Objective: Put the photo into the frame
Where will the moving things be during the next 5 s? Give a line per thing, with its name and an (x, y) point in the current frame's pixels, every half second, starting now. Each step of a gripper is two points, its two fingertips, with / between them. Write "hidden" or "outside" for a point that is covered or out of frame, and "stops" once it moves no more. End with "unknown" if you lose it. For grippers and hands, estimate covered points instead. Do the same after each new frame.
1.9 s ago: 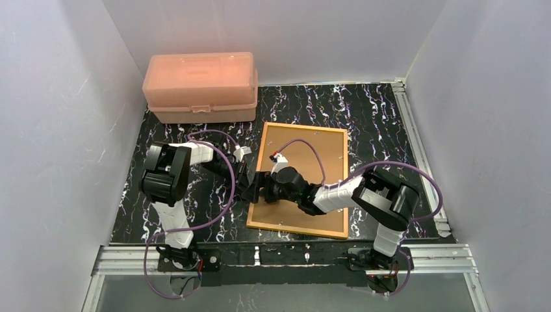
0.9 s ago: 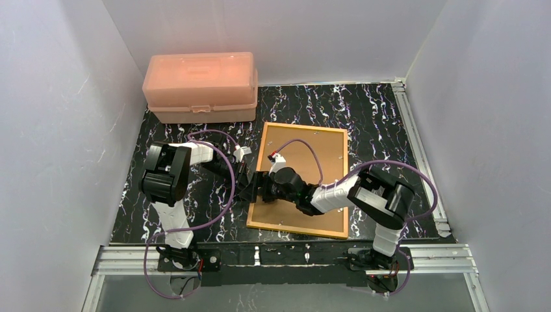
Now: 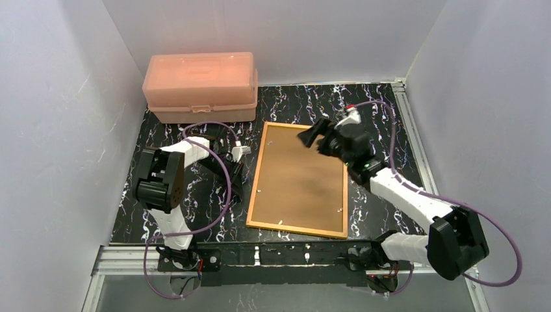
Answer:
yellow picture frame with photo: (301, 174) (301, 174) (303, 171) (305, 167) (300, 168) (295, 171) (289, 180) (283, 188) stops
left gripper: (238, 202)/(242, 197) (243, 204)/(247, 201) (250, 205)/(254, 202) (258, 205)/(262, 202) (267, 215)/(271, 213) (274, 228)/(280, 225) (255, 207)/(260, 204) (235, 185)/(239, 181) (218, 178)/(221, 174) (211, 181)/(215, 177) (210, 183)/(214, 178)
right gripper: (307, 147)/(298, 135) (336, 150)/(325, 143) (337, 144)/(325, 138) (337, 138)/(325, 132) (323, 136)/(312, 129) (307, 136)/(296, 128) (316, 140)/(303, 132) (325, 144)/(312, 136) (313, 160)/(298, 155) (277, 175)/(260, 174) (259, 186)/(242, 188)

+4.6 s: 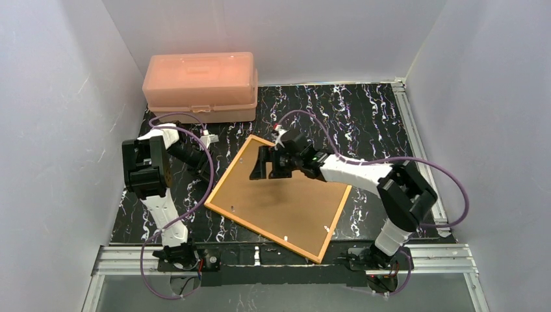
right gripper: (268, 178)/(250, 179) (256, 188)/(239, 191) (244, 199)/(228, 204) (234, 207)/(218, 214) (232, 208)/(216, 214) (232, 209)/(217, 216) (232, 211)/(219, 218) (230, 210)/(217, 217) (231, 209)/(219, 216) (234, 210)/(221, 218) (237, 212)/(224, 220)

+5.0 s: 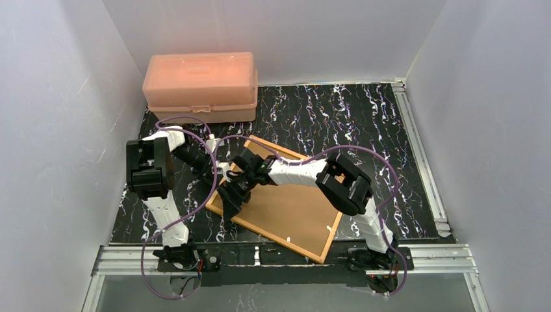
yellow picture frame with photo: (282, 190) (282, 190) (282, 190) (283, 191) (285, 191) (288, 190) (289, 181) stops
left gripper: (213, 185)/(217, 181) (213, 185)/(217, 181) (213, 185)/(217, 181) (213, 186)/(218, 182) (216, 190)/(221, 186) (218, 193)/(222, 188) (221, 189)/(225, 185) (216, 176)/(219, 171) (222, 179)/(225, 174) (226, 181)/(229, 177) (226, 181)/(230, 177)
right gripper: (237, 212)/(225, 221) (245, 200)/(231, 208) (253, 187)/(238, 195) (313, 176)/(295, 174) (344, 198)/(329, 193) (344, 185)/(329, 181) (333, 153)/(318, 149) (286, 163)/(268, 161) (260, 165)/(243, 164) (247, 166)/(231, 165) (243, 167)/(228, 165)

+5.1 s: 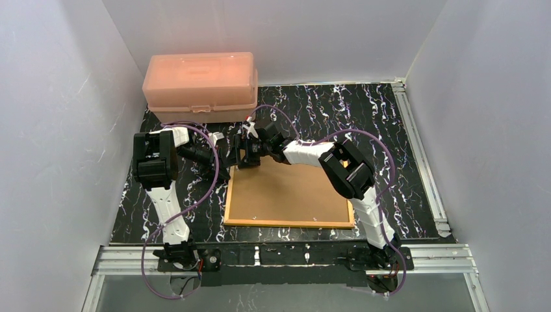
yellow picture frame with photo: (289, 181) (289, 181) (289, 181) (289, 181) (289, 181) (291, 183) (293, 183) (292, 177) (290, 173) (289, 170) (287, 168)
left gripper: (226, 181)/(230, 177) (226, 181)/(230, 177) (225, 179)/(228, 175) (219, 172)/(222, 167) (205, 167)/(213, 162) (192, 164)/(207, 161) (184, 169)/(202, 161) (185, 183)/(205, 170) (194, 183)/(210, 173) (209, 182)/(222, 171) (220, 183)/(227, 168)
right gripper: (242, 167)/(227, 165) (241, 167)/(226, 165) (243, 170)/(228, 169) (252, 180)/(238, 181) (263, 213)/(251, 211) (266, 233)/(258, 225) (261, 229)/(256, 219) (259, 214)/(255, 204) (258, 201)/(254, 193) (256, 194)/(253, 186) (258, 192)/(248, 182)

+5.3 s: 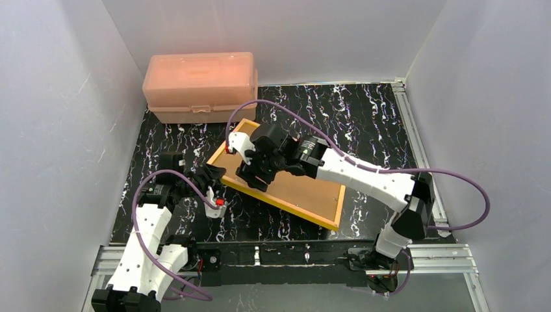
yellow picture frame with photo: (286, 167) (285, 169) (284, 170) (282, 166) (282, 153) (291, 144) (303, 136) (295, 148) (288, 159) stops
left gripper: (219, 184)/(226, 170) (216, 180)/(221, 168) (216, 177)/(221, 167) (203, 175)/(216, 163) (188, 160)/(208, 146) (185, 154)/(206, 140) (186, 154)/(207, 140) (187, 155)/(206, 143) (188, 157)/(206, 147) (188, 163)/(206, 157) (189, 166)/(204, 161)
right gripper: (263, 190)/(243, 179) (263, 201)/(247, 191) (267, 201)/(258, 191) (270, 180)/(266, 170) (276, 158)/(274, 146) (290, 134)/(293, 124) (308, 108)/(316, 103) (311, 124)/(321, 124) (315, 141)/(326, 145) (315, 146)/(326, 150) (313, 149)/(325, 154)

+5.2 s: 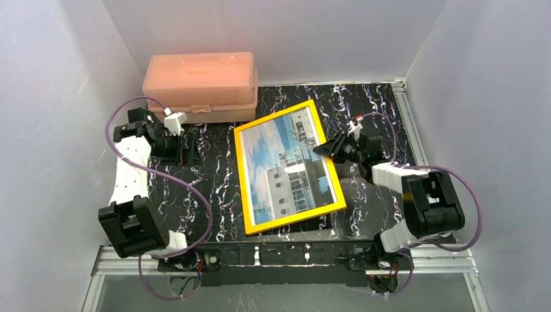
left gripper: (189, 166)/(203, 163) (196, 167)/(210, 165) (190, 162)/(203, 160) (173, 164)/(184, 159) (188, 172)/(198, 166) (197, 173)/(208, 167) (198, 174)/(210, 169) stops
right gripper: (313, 150)/(325, 155) (309, 159)/(329, 170) (315, 147)/(332, 158) (353, 138)/(367, 148) (366, 151)/(381, 160) (369, 155)/(384, 162) (366, 160)/(381, 168) (363, 166)/(377, 173) (361, 171)/(376, 179) (360, 171)/(374, 178) (355, 162)/(370, 168)

